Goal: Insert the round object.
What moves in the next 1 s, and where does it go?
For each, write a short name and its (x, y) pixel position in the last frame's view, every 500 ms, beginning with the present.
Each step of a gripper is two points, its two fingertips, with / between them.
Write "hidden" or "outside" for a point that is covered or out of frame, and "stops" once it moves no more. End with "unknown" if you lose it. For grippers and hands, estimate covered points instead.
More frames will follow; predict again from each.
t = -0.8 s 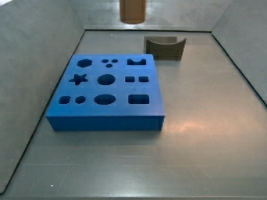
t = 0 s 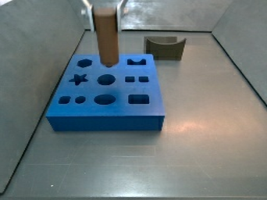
brown cylinder: (107, 37) (103, 54) (102, 60)
gripper: (93, 31)/(119, 31) (90, 49)/(114, 50) (90, 55)/(112, 55)

